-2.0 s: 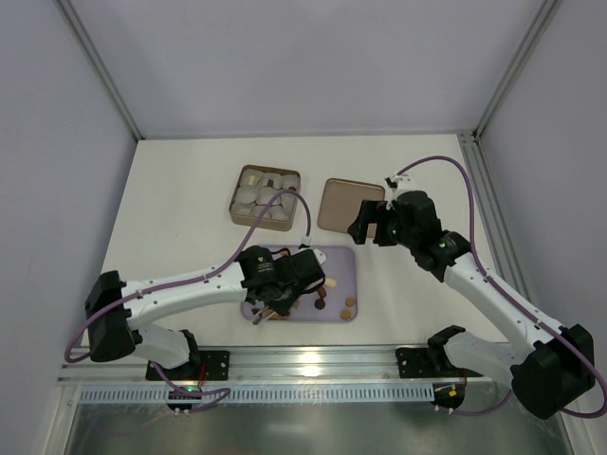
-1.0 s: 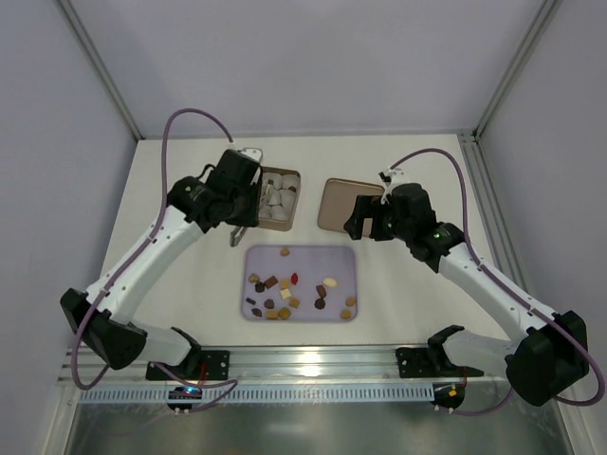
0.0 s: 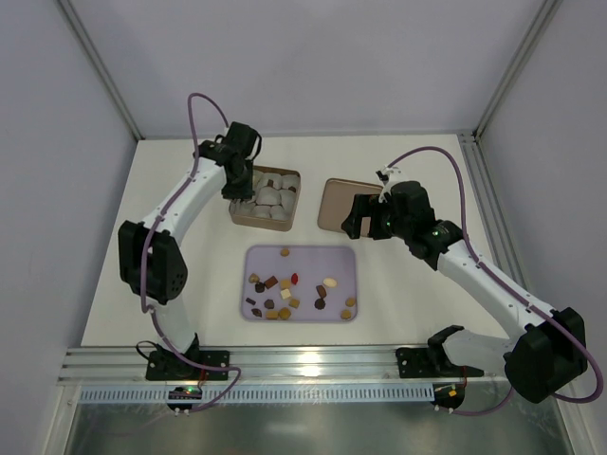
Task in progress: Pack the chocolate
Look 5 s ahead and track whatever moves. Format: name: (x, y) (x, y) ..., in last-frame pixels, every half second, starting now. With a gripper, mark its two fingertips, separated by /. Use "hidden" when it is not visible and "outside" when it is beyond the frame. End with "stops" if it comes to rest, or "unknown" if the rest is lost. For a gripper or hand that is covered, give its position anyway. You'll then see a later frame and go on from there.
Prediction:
metal tongs: (243, 199) (243, 200) (243, 202) (247, 212) (259, 246) (268, 280) (275, 289) (274, 291) (275, 284) (271, 255) (260, 209)
red chocolate: (294, 279) (294, 279) (294, 279) (294, 279) (294, 279) (294, 279) (294, 279) (294, 278) (294, 271) (288, 239) (275, 190)
robot's left gripper: (238, 200)/(245, 200) (237, 204)/(246, 205) (236, 205)/(247, 205) (239, 200)/(250, 201) (252, 246)/(264, 250) (262, 281)/(274, 286) (268, 287)/(281, 293) (271, 291)/(279, 294) (272, 283)/(280, 286) (272, 262)/(280, 265) (258, 212)/(266, 214)

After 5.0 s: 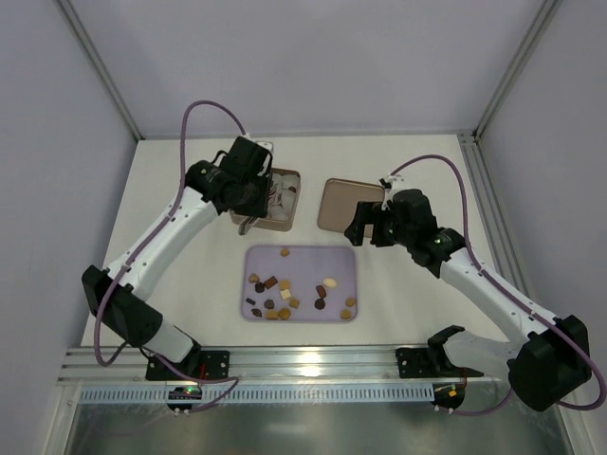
metal tongs: (260, 209) (258, 202) (259, 204) (261, 206) (272, 229) (295, 286) (302, 306) (303, 308) (301, 307) (297, 302) (292, 292)
red chocolate: (275, 190) hidden hidden hidden hidden (266, 200) stops
robot's left gripper: (258, 212)/(266, 213) (255, 206)/(262, 207) (253, 205)/(264, 206) (254, 202)/(266, 204) (268, 236)/(281, 239) (287, 295)/(301, 301) (296, 303)/(310, 309) (298, 303)/(311, 309) (299, 303)/(308, 307) (294, 299)/(302, 303) (289, 287)/(297, 290)

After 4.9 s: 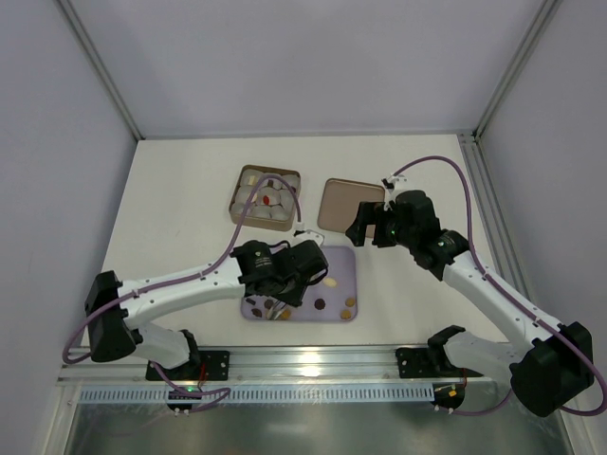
metal tongs: (294, 299) (282, 260) (268, 214) (270, 206) (273, 206) (273, 206) (270, 203) (268, 227) (268, 256) (268, 263) (268, 264)
robot's left gripper: (290, 293)/(298, 296) (280, 262)/(288, 264) (262, 210)/(271, 210) (269, 207)/(277, 207) (269, 207)/(277, 207) (266, 207)/(279, 208) (264, 202)/(277, 203) (255, 226)/(269, 227) (262, 261)/(275, 264) stops

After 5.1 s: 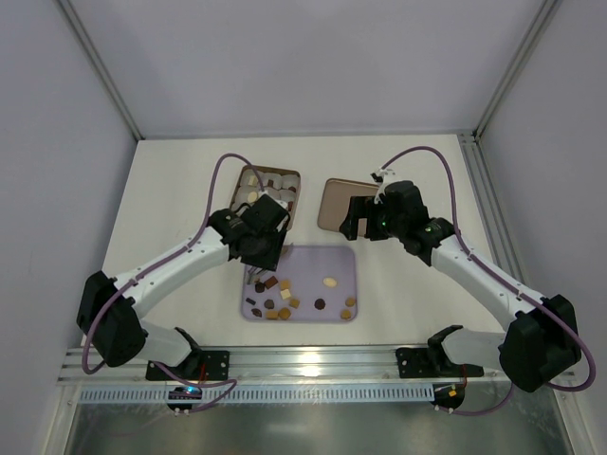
metal tongs: (268, 264) (267, 265) (267, 267) (264, 268) (266, 267) (273, 265) (274, 263) (273, 263) (268, 264) (273, 263) (282, 261)
round caramel chocolate: (285, 252) (285, 251) (285, 252) (291, 251) (292, 251) (292, 250) (293, 250) (293, 250) (303, 250) stops
robot's left gripper: (261, 263)/(274, 267) (263, 266)/(272, 269) (263, 268)/(272, 271) (262, 270)/(270, 273) (260, 270)/(271, 274) (267, 266)/(278, 269) (269, 264)/(278, 267) (269, 265)/(277, 268) (264, 267)/(272, 270) (267, 267)/(276, 271) (277, 261)/(288, 265)

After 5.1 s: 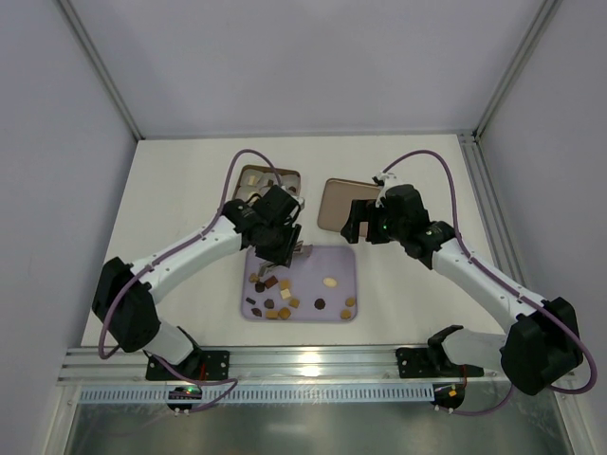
metal tongs: (284, 261) (284, 263) (283, 263) (279, 263) (274, 265) (275, 266) (276, 267) (276, 267) (276, 263) (271, 244) (250, 214)
round caramel chocolate: (306, 251) (307, 248) (305, 248) (298, 251) (291, 253) (291, 253) (291, 254) (291, 255) (291, 251) (289, 229) (267, 196)
robot's left gripper: (278, 261)/(289, 265) (281, 263)/(290, 267) (280, 263)/(289, 267) (275, 264)/(284, 267) (269, 267)/(278, 271) (269, 268)/(278, 272) (269, 269)/(279, 273) (272, 269)/(280, 272) (273, 265)/(280, 268) (269, 247)/(277, 250) (248, 216)/(256, 217)

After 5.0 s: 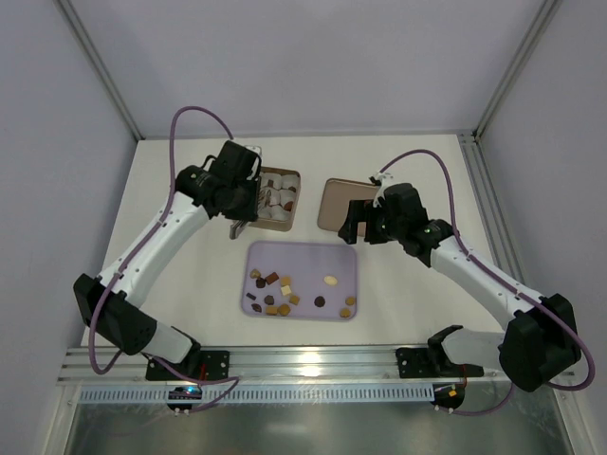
metal tongs: (250, 214) (240, 214) (236, 216) (237, 218) (237, 218) (237, 212) (240, 226) (245, 270) (249, 282) (251, 286) (252, 286)
round caramel chocolate: (267, 196) hidden hidden hidden hidden hidden (248, 209) hidden (248, 209) stops
robot's left gripper: (248, 216)/(256, 217) (235, 216)/(242, 217) (231, 218)/(238, 219) (231, 220)/(239, 221) (229, 220)/(240, 221) (230, 214)/(241, 215) (232, 220)/(243, 221) (241, 271)/(251, 275) (242, 281)/(253, 286) stops
robot's right gripper: (340, 233)/(368, 231) (337, 236)/(365, 233) (334, 238)/(362, 235) (334, 238)/(361, 235) (334, 238)/(361, 235) (334, 238)/(361, 236) (335, 237)/(362, 235) (338, 245)/(366, 242) (339, 250)/(368, 248) stops

